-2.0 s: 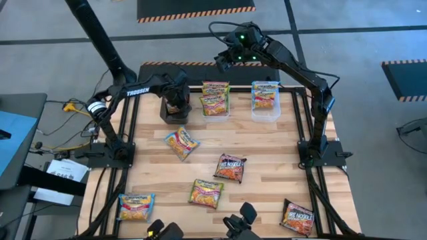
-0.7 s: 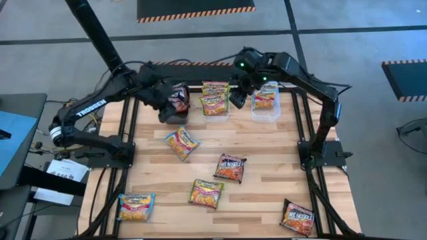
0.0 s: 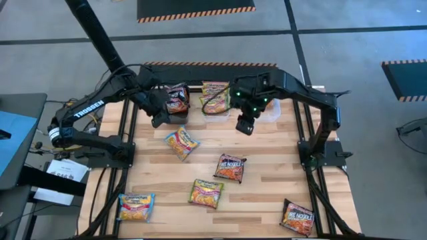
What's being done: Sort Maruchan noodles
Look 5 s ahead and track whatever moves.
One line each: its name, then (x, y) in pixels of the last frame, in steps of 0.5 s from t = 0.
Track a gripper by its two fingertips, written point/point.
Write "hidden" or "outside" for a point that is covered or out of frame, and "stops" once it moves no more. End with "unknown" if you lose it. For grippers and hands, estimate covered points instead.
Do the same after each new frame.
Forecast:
robot's left gripper: (170, 119)/(171, 122) (168, 131)/(169, 133) (163, 142)/(164, 146) (166, 134)/(167, 141) (182, 129)/(180, 136) (186, 133)/(183, 139) (184, 140)/(183, 146) (185, 145)/(184, 147) (184, 148)/(184, 148) (183, 147)/(183, 147) (182, 141)/(182, 141)
robot's right gripper: (239, 127)/(241, 120) (241, 148)/(243, 139) (244, 159)/(244, 149) (244, 161)/(244, 151) (240, 151)/(241, 141) (237, 136)/(239, 127) (236, 129)/(239, 120) (235, 128)/(238, 120) (235, 128)/(238, 120) (233, 128)/(237, 120) (232, 125)/(235, 117)

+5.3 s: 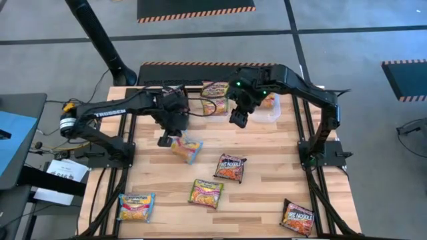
blue Maruchan noodle packet: (186, 148) (187, 147) (187, 147) (187, 147) (187, 147) (187, 147) (188, 146) (191, 145) (195, 144) (207, 128) (220, 113)
robot's left gripper: (181, 137)/(181, 137) (179, 127)/(179, 127) (176, 110)/(176, 110) (164, 106)/(164, 106) (162, 111)/(162, 111) (162, 111)/(162, 111) (162, 111)/(162, 111) (161, 111)/(161, 111) (159, 112)/(159, 112) stops
robot's right gripper: (229, 123)/(233, 116) (226, 109)/(230, 103) (208, 108)/(211, 100) (192, 125)/(195, 117) (189, 145)/(191, 137) (183, 149)/(183, 139) (186, 149)/(187, 140) (190, 148)/(192, 144) (194, 149)/(194, 149) (208, 128)/(208, 128) (226, 110)/(226, 110)

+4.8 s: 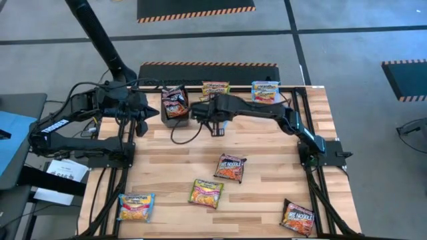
blue Maruchan noodle packet: (215, 117) (229, 106) (254, 103) (267, 101) stops
robot's right gripper: (215, 115)/(215, 115) (229, 103)/(229, 103) (253, 102)/(253, 101) (267, 100)/(267, 100) (267, 100)/(266, 100) (267, 100)/(267, 98) (265, 101)/(264, 98) (265, 96)/(265, 92) (263, 110)/(266, 107) (267, 103)/(269, 102) (265, 112)/(267, 110)

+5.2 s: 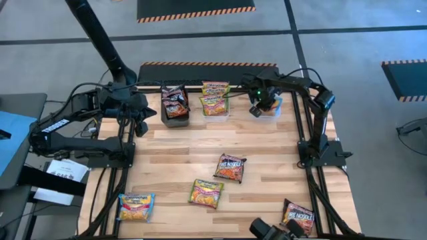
robot's left gripper: (157, 113)/(157, 113) (157, 113)/(157, 113) (157, 112)/(157, 113) (155, 114)/(155, 114) (155, 114)/(155, 114) (155, 115)/(155, 115) (152, 126)/(152, 126) (149, 133)/(149, 133) (150, 134)/(150, 134) (154, 131)/(154, 131) (154, 131)/(154, 131)
robot's right gripper: (266, 111)/(268, 109) (267, 106)/(269, 104) (267, 102)/(269, 100) (257, 114)/(259, 113) (243, 138)/(247, 133) (217, 154)/(218, 145) (207, 168)/(206, 158) (199, 189)/(197, 178) (201, 200)/(201, 189) (209, 195)/(210, 185) (211, 189)/(211, 188)

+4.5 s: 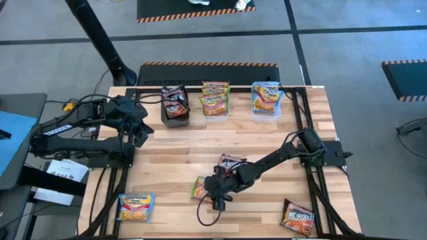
green Maruchan noodle packet: (208, 191) (206, 186) (204, 180) (201, 159) (207, 123) (216, 105) stops
robot's left gripper: (154, 131)/(154, 131) (154, 131)/(154, 131) (154, 130)/(154, 130) (154, 130)/(154, 130) (153, 128)/(153, 128) (155, 117)/(155, 117) (167, 109)/(167, 109) (171, 103)/(171, 103) stops
robot's right gripper: (209, 195)/(210, 185) (211, 189)/(211, 188) (205, 184)/(205, 184) (202, 161)/(202, 161) (209, 127)/(209, 126) (215, 103)/(215, 103) (216, 101)/(215, 101) (217, 106)/(217, 106) (214, 106)/(213, 104) (214, 101)/(213, 99) (214, 106)/(215, 104)

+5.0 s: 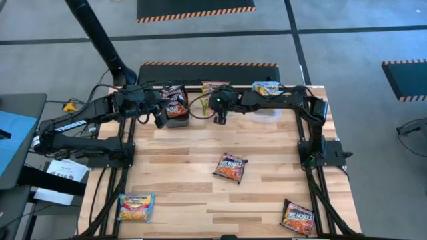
robot's left gripper: (170, 101)/(170, 101) (170, 101)/(170, 101) (170, 102)/(170, 102) (169, 105)/(169, 105) (169, 106)/(169, 106) (172, 116)/(172, 116) (175, 112)/(173, 116) (174, 127)/(171, 131) (174, 134)/(171, 138) stops
robot's right gripper: (214, 106)/(215, 104) (214, 113)/(215, 110) (211, 114)/(212, 112) (212, 110)/(213, 108) (219, 127)/(222, 120) (227, 149)/(231, 139) (232, 174)/(235, 164) (222, 176)/(226, 165) (227, 173)/(232, 165) (228, 173)/(233, 167) (227, 171)/(227, 171)

